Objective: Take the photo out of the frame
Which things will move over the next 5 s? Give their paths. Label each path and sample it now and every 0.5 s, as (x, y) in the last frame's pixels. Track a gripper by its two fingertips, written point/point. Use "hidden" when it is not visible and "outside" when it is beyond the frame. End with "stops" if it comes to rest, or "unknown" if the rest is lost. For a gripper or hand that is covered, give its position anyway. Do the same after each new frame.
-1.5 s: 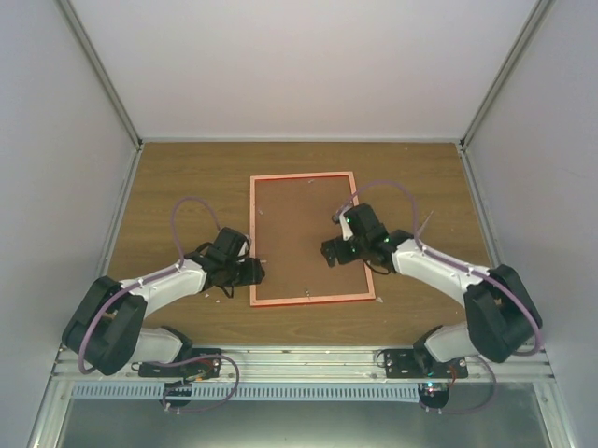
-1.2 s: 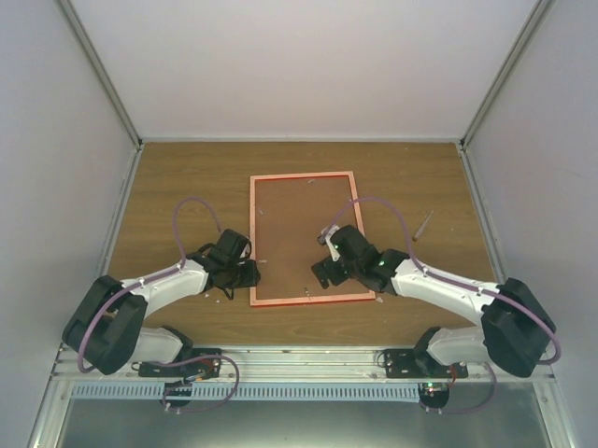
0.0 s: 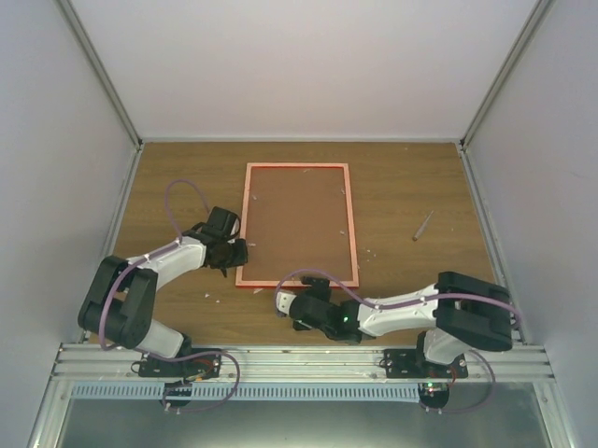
red picture frame: (297, 222) (294, 221) (291, 220) (292, 216) (292, 207) (284, 197) (265, 185) (300, 175) (306, 190) (307, 201) (304, 211)
sunset photo: hidden hidden hidden hidden hidden hidden hidden (299, 175) (303, 190) (305, 201) (302, 212)
white mat border: hidden hidden hidden hidden hidden hidden hidden (299, 175) (304, 190) (305, 201) (302, 212)
brown backing board: (297, 222) (294, 221) (291, 220) (292, 216) (292, 207) (284, 197) (267, 185) hidden hidden hidden (303, 212)
robot's left gripper: (239, 258)/(244, 257) (236, 258)/(241, 257) (236, 261)/(241, 259) (238, 257)/(243, 255) (231, 243)/(240, 240) (203, 227)/(222, 218) (192, 228)/(211, 218) (198, 235)/(217, 224) (203, 239)/(222, 227) (208, 246)/(229, 233) (210, 250)/(232, 237)
robot's right gripper: (296, 308)/(303, 277) (291, 293)/(298, 267) (298, 278)/(304, 258) (300, 265)/(303, 255) (300, 252)/(301, 248) (298, 241)/(301, 237) (294, 230)/(300, 225) (325, 205)/(331, 202) (344, 215)/(348, 214) (349, 223)/(352, 224) (352, 228)/(354, 230)

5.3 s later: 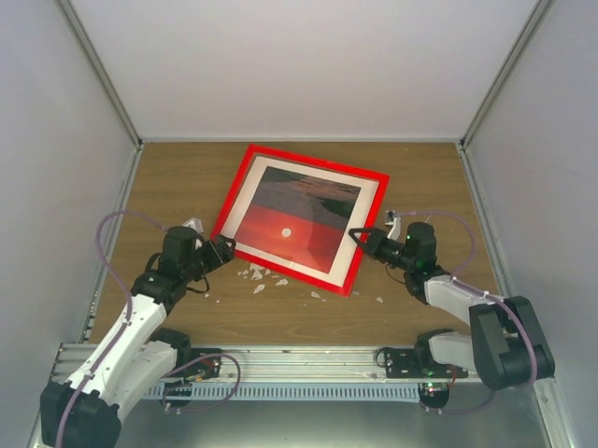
red picture frame: (300, 217) (301, 231) (301, 237) (301, 239) (301, 239) (301, 239) (301, 236) (306, 236) (312, 237) stops
sunset photo: (298, 218) (299, 232) (300, 237) (300, 239) (300, 239) (300, 239) (301, 236) (306, 236) (312, 237) stops
white mat border: (298, 218) (299, 232) (300, 237) (300, 239) (300, 239) (300, 239) (301, 236) (306, 236) (312, 237) stops
brown backing board: (299, 218) (300, 232) hidden hidden hidden hidden hidden hidden hidden hidden hidden
robot's left gripper: (213, 254)/(234, 242) (225, 278)/(243, 263) (228, 278)/(246, 263) (232, 280)/(248, 265) (238, 281)/(256, 266) (244, 274)/(262, 258) (245, 262)/(262, 251) (240, 234)/(262, 227) (254, 217)/(278, 214) (252, 221)/(279, 219) (250, 259)/(274, 258)
robot's right gripper: (350, 233)/(353, 235) (351, 250)/(354, 254) (349, 260)/(361, 270) (359, 247)/(384, 257) (352, 201)/(381, 198) (344, 212)/(370, 206) (349, 222)/(369, 218) (343, 246)/(364, 243) (342, 271)/(365, 271) (354, 271)/(382, 274) (361, 267)/(386, 271)

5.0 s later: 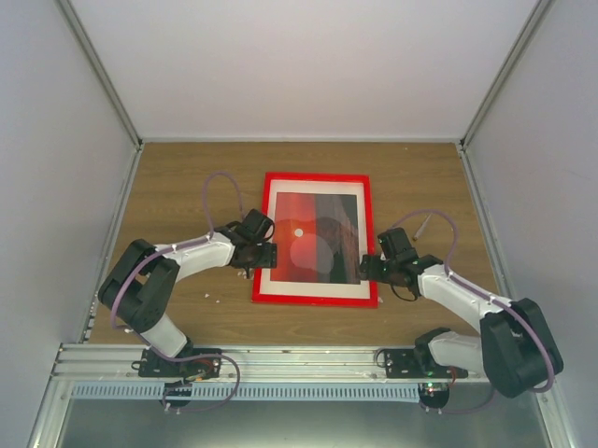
red picture frame: (316, 237) (316, 237) (302, 241) (300, 240) (298, 240) (297, 239) (302, 242) (306, 242) (310, 242) stops
sunset photo: (316, 237) (316, 237) (302, 240) (300, 240) (298, 239) (297, 239) (301, 241) (305, 241) (309, 240) stops
white mat border: (316, 237) (316, 237) (302, 241) (300, 240) (298, 240) (297, 239) (302, 242) (306, 242) (310, 242) stops
robot's left gripper: (250, 259)/(274, 259) (246, 260)/(272, 259) (228, 270)/(259, 260) (224, 297)/(250, 278) (232, 302)/(256, 282) (238, 296)/(261, 277) (240, 290)/(262, 275) (233, 252)/(260, 245) (234, 242)/(262, 237) (228, 260)/(250, 255) (240, 259)/(247, 258)
robot's right gripper: (361, 268)/(386, 271) (352, 267)/(375, 269) (329, 286)/(353, 285) (333, 226)/(360, 225) (339, 168)/(363, 164) (334, 191)/(352, 185) (349, 203)/(361, 201) (368, 228)/(381, 228) (366, 244)/(387, 247) stops

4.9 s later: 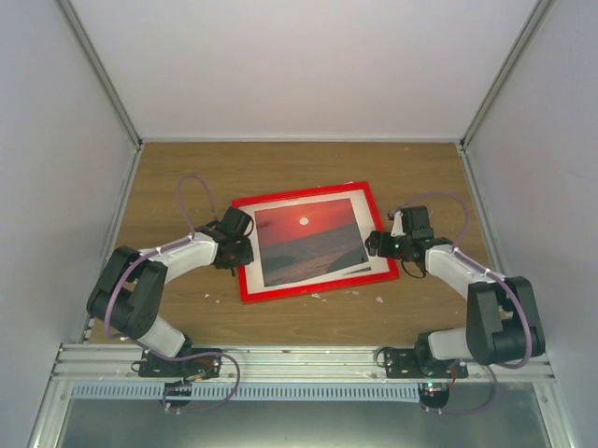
red picture frame: (313, 242) (320, 246) (300, 232) (281, 218) (211, 203) (176, 218) (164, 223) stops
robot's left gripper: (239, 259)/(246, 258) (245, 263)/(252, 261) (241, 259)/(247, 257) (222, 257)/(229, 254) (170, 262)/(174, 255) (156, 285)/(158, 278) (155, 290)/(157, 283) (162, 293)/(164, 274) (176, 279)/(188, 252) (239, 285)/(259, 273) (248, 296)/(263, 286)
robot's right gripper: (366, 243)/(390, 246) (370, 235)/(395, 238) (364, 234)/(389, 234) (361, 221)/(388, 219) (359, 224)/(385, 223) (356, 230)/(382, 228) (352, 235)/(378, 232) (348, 237)/(373, 234) (334, 247)/(359, 240) (326, 254)/(351, 245) (319, 259)/(343, 249)

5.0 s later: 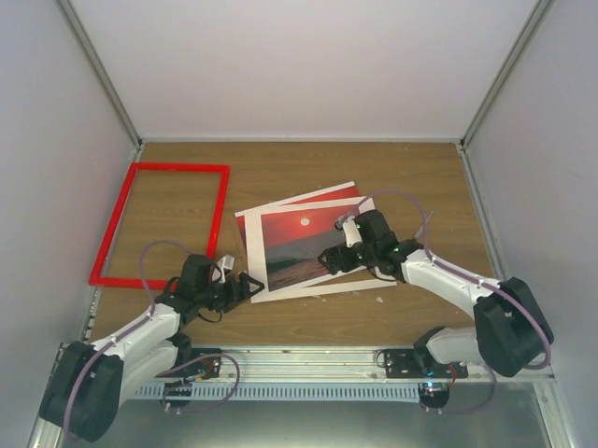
white mat border: (317, 247) (318, 247) (320, 246) (324, 244) (327, 243) (330, 242) (331, 242) (336, 238) (339, 235) stops
robot's left gripper: (248, 296)/(263, 286) (251, 296)/(263, 288) (255, 293)/(262, 288) (260, 293)/(265, 289) (267, 290)/(267, 290) (271, 284)/(271, 284) (271, 286)/(272, 285) (258, 282)/(270, 274) (243, 278)/(262, 267) (244, 282)/(263, 272) (249, 277)/(266, 267)
robot's right gripper: (319, 259)/(343, 249) (311, 265)/(335, 253) (299, 273)/(321, 256) (283, 293)/(299, 265) (282, 307)/(294, 277) (279, 303)/(290, 275) (282, 295)/(292, 273) (292, 285)/(303, 265) (298, 278)/(312, 260) (299, 280)/(313, 259) (296, 286)/(313, 261)

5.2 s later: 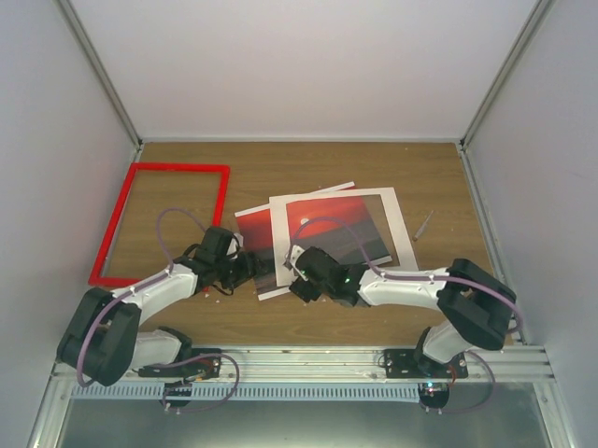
robot's left gripper: (250, 276)/(267, 267) (242, 275)/(258, 264) (238, 278)/(253, 268) (240, 280)/(254, 270) (242, 280)/(255, 270) (245, 279)/(257, 268) (252, 276)/(261, 265) (258, 274)/(266, 263) stops
robot's right gripper: (294, 282)/(312, 258) (267, 287)/(283, 260) (261, 301)/(273, 272) (258, 301)/(271, 271) (259, 297)/(270, 272) (261, 293)/(272, 272) (266, 290)/(276, 270) (265, 287)/(275, 268) (266, 295)/(279, 268) stops

